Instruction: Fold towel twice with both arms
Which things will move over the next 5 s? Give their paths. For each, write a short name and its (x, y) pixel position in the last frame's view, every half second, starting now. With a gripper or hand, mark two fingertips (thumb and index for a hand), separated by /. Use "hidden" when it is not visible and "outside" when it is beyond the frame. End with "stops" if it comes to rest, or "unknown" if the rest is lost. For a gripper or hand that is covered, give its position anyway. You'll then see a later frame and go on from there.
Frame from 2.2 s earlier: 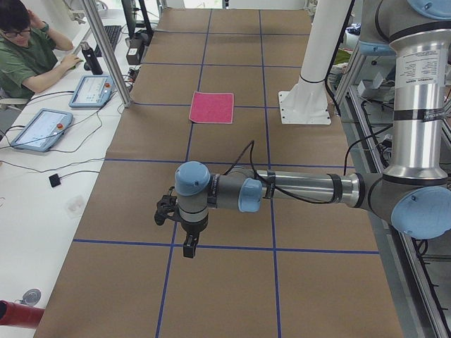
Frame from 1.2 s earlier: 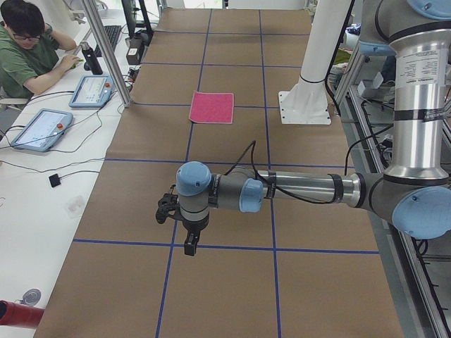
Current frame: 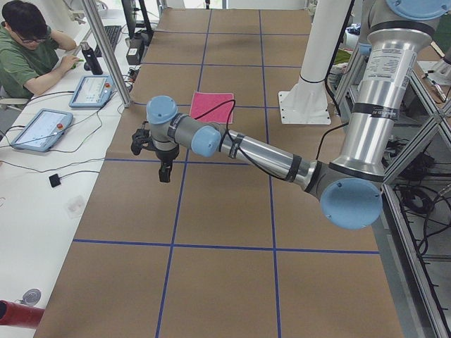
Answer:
human hand on the left: (74, 60)/(82, 60) (74, 60)/(82, 60) (74, 61)/(82, 61) (74, 61)/(82, 61) (74, 61)/(82, 61) (74, 61)/(82, 61) (74, 60)/(82, 61) (74, 60)/(81, 61) (74, 60)/(80, 60) (73, 59)/(80, 60) (57, 50)/(64, 46)
robot's left gripper: (168, 179)/(173, 158) (193, 142)/(192, 125) (206, 123)/(202, 107) (221, 115)/(216, 100) (226, 117)/(221, 102) (228, 120)/(222, 106) (229, 121)/(224, 108) (230, 122)/(225, 109) stops
robot's right gripper: (210, 7)/(211, 3) (204, 16)/(206, 12) (201, 34)/(206, 32) (211, 55)/(216, 54) (215, 61)/(220, 60) stops

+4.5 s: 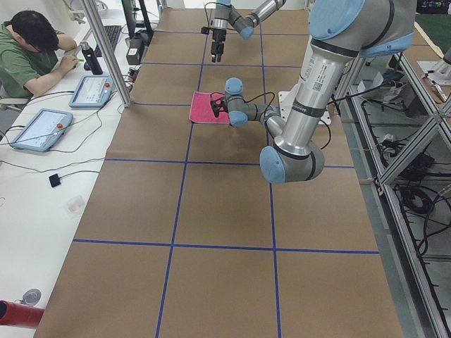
human hand on the left: (73, 59)/(80, 60) (57, 50)/(64, 46) (41, 41)/(48, 33) (28, 34)/(35, 22) (26, 34)/(32, 22) (26, 34)/(32, 22) (27, 34)/(32, 23) (27, 34)/(33, 23) (27, 34)/(33, 23) (27, 34)/(34, 22) (30, 33)/(37, 22)
robot's right gripper: (215, 61)/(219, 61) (215, 61)/(219, 61) (215, 61)/(219, 61) (215, 61)/(219, 61) (214, 61)/(219, 61) (215, 61)/(219, 61) (217, 64)/(222, 63) (220, 72)/(226, 71) (222, 83)/(228, 81) (225, 87)/(231, 85) (227, 91)/(232, 88)

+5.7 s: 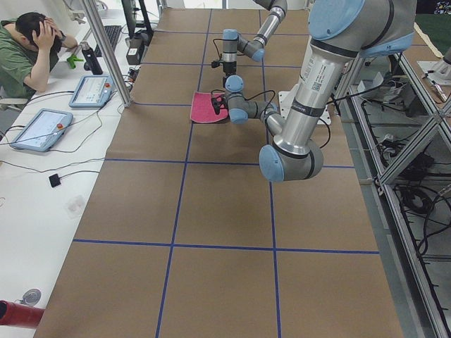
pink towel: (212, 107) (212, 107) (212, 107) (212, 106) (211, 106) (208, 106) (206, 106) (204, 106) stops
robot's left gripper: (231, 114)/(230, 114) (231, 114)/(230, 114) (231, 114)/(230, 114) (231, 113)/(231, 113) (231, 108)/(231, 108) (226, 104)/(226, 104) (219, 102)/(219, 102) (217, 103)/(216, 103) (213, 105)/(213, 105) (211, 107)/(210, 106) (209, 107)/(209, 106)
robot's right gripper: (228, 93)/(232, 90) (228, 94)/(232, 91) (229, 94)/(231, 93) (230, 93)/(230, 93) (229, 92)/(229, 92) (226, 89)/(226, 89) (220, 86)/(221, 86) (215, 83)/(216, 83) (212, 84)/(212, 84) (208, 84)/(208, 83) (204, 83)/(204, 83)

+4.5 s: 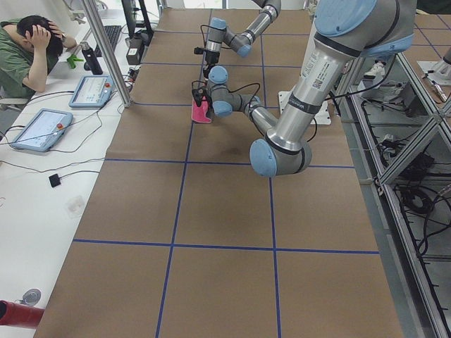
human hand on the right: (54, 30)/(49, 23) (54, 29)/(49, 22) (54, 28)/(49, 21) (55, 29)/(50, 22) (55, 29)/(50, 22) (55, 30)/(49, 22) (54, 27)/(48, 20) (52, 24)/(46, 16) stops
robot's left gripper: (210, 107)/(210, 106) (209, 107)/(209, 106) (209, 108)/(209, 107) (207, 107)/(207, 107) (205, 104)/(205, 104) (204, 104)/(204, 104) (204, 104)/(203, 104) (205, 109)/(200, 96) (198, 109)/(192, 95) (194, 115)/(187, 100) (194, 118)/(187, 103)
robot's right gripper: (208, 84)/(208, 83) (204, 83)/(204, 83) (202, 83)/(202, 83) (200, 85)/(200, 85) (200, 85)/(200, 85) (200, 85)/(200, 85) (199, 85)/(201, 84) (197, 83)/(204, 82) (198, 84)/(205, 83) (202, 88)/(209, 86) (203, 90)/(210, 88)

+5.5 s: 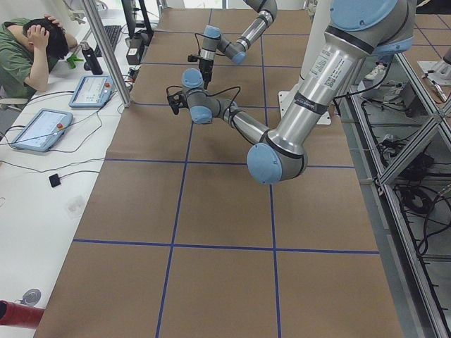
robot's right gripper: (199, 90)/(206, 88) (196, 93)/(204, 91) (196, 95)/(203, 92) (193, 96)/(201, 93) (188, 94)/(196, 91) (185, 94)/(193, 91) (183, 93)/(192, 91) (186, 92)/(195, 90) (193, 94)/(201, 91) (197, 96)/(205, 92) (196, 96)/(204, 93)

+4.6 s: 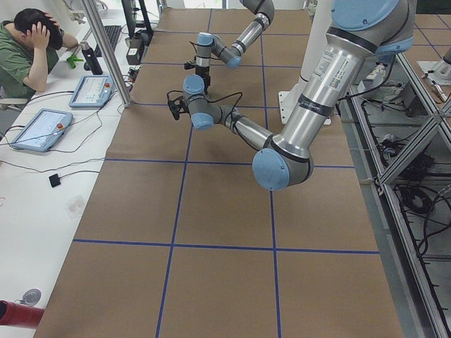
human hand on the right: (51, 23)/(44, 13) (53, 25)/(48, 17) (53, 26)/(48, 18) (53, 26)/(48, 19) (53, 27)/(48, 19) (53, 27)/(48, 19) (53, 27)/(48, 20) (53, 28)/(48, 21) (54, 30)/(50, 23) (55, 31)/(52, 25) (56, 32)/(53, 26)
robot's left gripper: (195, 124)/(188, 108) (195, 124)/(188, 108) (195, 124)/(188, 109) (194, 124)/(187, 108) (194, 124)/(186, 108) (193, 123)/(186, 108) (194, 120)/(187, 104) (201, 117)/(195, 101) (211, 111)/(205, 96) (208, 115)/(203, 100) (206, 117)/(201, 102)
robot's right gripper: (197, 96)/(205, 93) (194, 97)/(203, 93) (191, 97)/(199, 93) (191, 96)/(193, 95) (188, 96)/(190, 95) (183, 95)/(192, 92) (178, 93)/(187, 90) (168, 80)/(178, 77) (164, 71)/(174, 69) stops

